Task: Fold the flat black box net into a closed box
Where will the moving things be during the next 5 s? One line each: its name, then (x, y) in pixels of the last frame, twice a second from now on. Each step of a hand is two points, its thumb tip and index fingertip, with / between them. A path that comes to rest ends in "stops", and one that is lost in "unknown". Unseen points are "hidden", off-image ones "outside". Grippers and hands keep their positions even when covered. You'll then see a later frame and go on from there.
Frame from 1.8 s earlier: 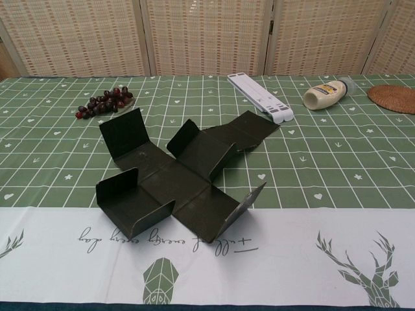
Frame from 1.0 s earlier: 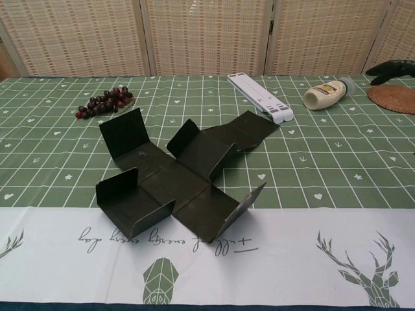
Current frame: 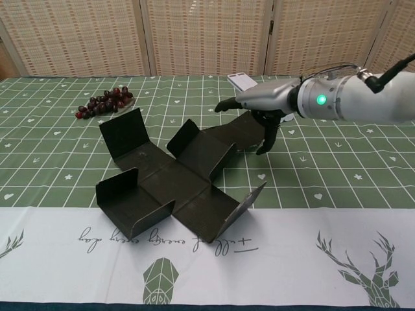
black cardboard box: (185, 174) (185, 174) (192, 163) (198, 154) (198, 154) (198, 154) (195, 153) (191, 152) (189, 155) (187, 158) (195, 160)
left robot hand: outside outside outside outside outside outside outside outside (49, 160)/(73, 111) (91, 167)/(123, 110) (112, 173)/(141, 112)
right robot hand: (257, 154)/(215, 110) (237, 164)/(202, 133) (233, 163)/(209, 142) (237, 161)/(217, 139) (269, 159)/(235, 104) (277, 170)/(245, 123) (267, 169)/(240, 127) (258, 164)/(233, 126) (255, 165)/(230, 125) (254, 168)/(228, 125) (255, 168)/(228, 126)

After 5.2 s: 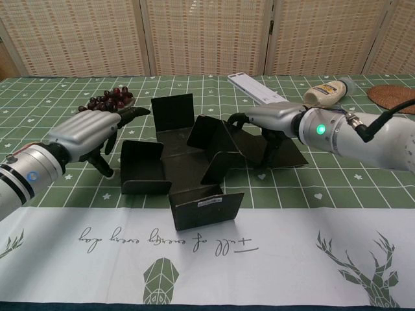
black cardboard box: (201, 161) (200, 166) (201, 172) (202, 179) (205, 186) (206, 190) (205, 187) (188, 162) (152, 113) (141, 87) (138, 102)
left robot hand: (122, 176)/(150, 111) (143, 170)/(161, 99) (164, 183)/(176, 117) (174, 198)/(185, 132) (179, 209)/(178, 147) (183, 214)/(179, 155) (179, 209)/(176, 153) (159, 184)/(156, 133) (126, 131)/(115, 96) (118, 97)/(107, 76) (115, 118)/(107, 86)
right robot hand: (255, 168)/(228, 126) (250, 165)/(219, 123) (248, 161)/(203, 123) (252, 159)/(198, 126) (245, 159)/(191, 133) (239, 155)/(183, 133) (245, 151)/(183, 117) (266, 128)/(215, 76) (296, 118)/(254, 40) (248, 120)/(213, 18) (211, 109)/(168, 3)

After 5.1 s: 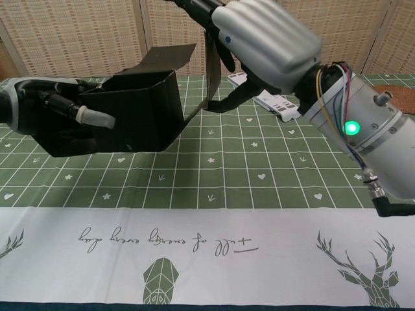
black cardboard box: (137, 105) (140, 126) (145, 146) (148, 165) (150, 175) (151, 179) stops
left robot hand: (115, 122)/(107, 87) (122, 147)/(120, 102) (130, 172)/(130, 121) (134, 197)/(137, 139) (135, 212)/(141, 149) (136, 215)/(145, 149) (137, 216)/(145, 151) (138, 216)/(145, 152) (139, 216)/(146, 152) (141, 216)/(148, 153) (144, 214)/(148, 153)
right robot hand: (204, 107)/(159, 0) (189, 120)/(134, 25) (184, 143)/(130, 70) (185, 168)/(129, 114) (186, 182)/(131, 139) (188, 190)/(137, 154) (189, 193)/(141, 160) (190, 196)/(144, 165) (191, 203)/(154, 178) (191, 203)/(163, 189) (195, 197)/(171, 185)

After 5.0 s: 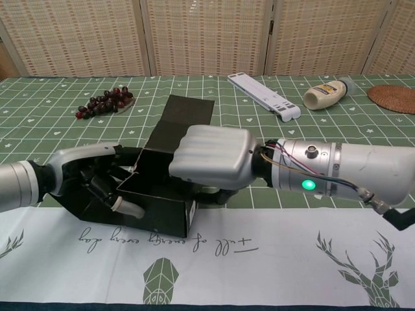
black cardboard box: (152, 179) (156, 177) (154, 178) (152, 174) (128, 173) (124, 172) (125, 172) (129, 159) (150, 110) (164, 83) (158, 100)
left robot hand: (144, 214)/(148, 153) (145, 211)/(150, 143) (113, 190)/(134, 119) (86, 180)/(112, 106) (74, 180)/(98, 103) (74, 182)/(97, 102) (67, 177)/(88, 98) (59, 167)/(73, 86) outside (36, 115)/(17, 17) (78, 112)/(73, 4)
right robot hand: (195, 197)/(171, 185) (217, 190)/(154, 149) (265, 189)/(211, 137) (244, 198)/(201, 155) (207, 188)/(173, 139) (196, 200)/(179, 138) (170, 200)/(166, 141) (162, 184)/(169, 132) (180, 140)/(199, 98) (193, 116)/(218, 83) (187, 131)/(210, 94)

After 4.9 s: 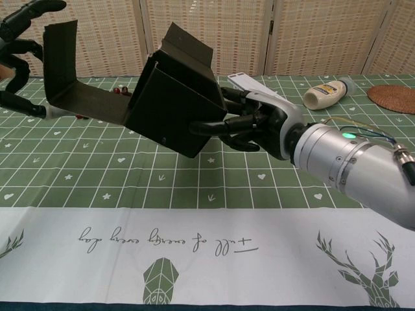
black cardboard box: (159, 97) (157, 111) (157, 132) (159, 151) (154, 160) (150, 164) (148, 166) (148, 167) (148, 167) (148, 167) (152, 171)
left robot hand: (73, 111)/(66, 5) (97, 113)/(99, 3) (120, 144)/(134, 63) (129, 173)/(150, 112) (125, 189)/(146, 132) (121, 195)/(140, 152) (120, 200)/(140, 164) (123, 203)/(137, 171) (124, 204)/(133, 176) (124, 206)/(131, 179) (125, 207)/(133, 181)
right robot hand: (189, 128)/(213, 92) (176, 146)/(198, 102) (169, 168)/(187, 122) (170, 187)/(181, 137) (166, 197)/(175, 144) (164, 199)/(173, 146) (163, 202)/(170, 147) (165, 204)/(170, 148) (165, 205)/(170, 148) (163, 207)/(168, 147) (167, 214)/(172, 153)

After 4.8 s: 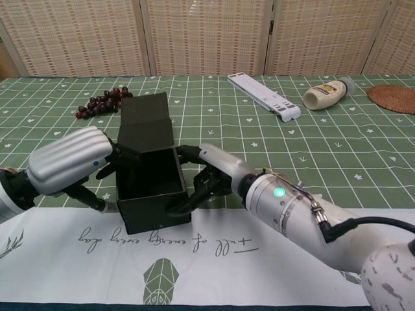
black cardboard box: (151, 170) (152, 172) (147, 177) (141, 181) (145, 181) (148, 181) (145, 181) (143, 181) (147, 176) (157, 170) (159, 171)
left robot hand: (124, 207)/(132, 180) (126, 209)/(135, 181) (117, 204)/(126, 176) (110, 208)/(118, 182) (117, 211)/(123, 189) (121, 211)/(127, 189) (113, 207)/(117, 186) (112, 207)/(117, 184) (110, 192)/(147, 147) (104, 169)/(130, 107) (91, 155)/(107, 82)
right robot hand: (167, 212)/(171, 151) (167, 218)/(173, 155) (164, 223)/(170, 159) (160, 227)/(166, 162) (163, 227)/(168, 162) (165, 225)/(171, 161) (161, 226)/(169, 162) (160, 226)/(167, 162) (165, 222)/(172, 157) (180, 206)/(181, 141) (218, 126)/(220, 55)

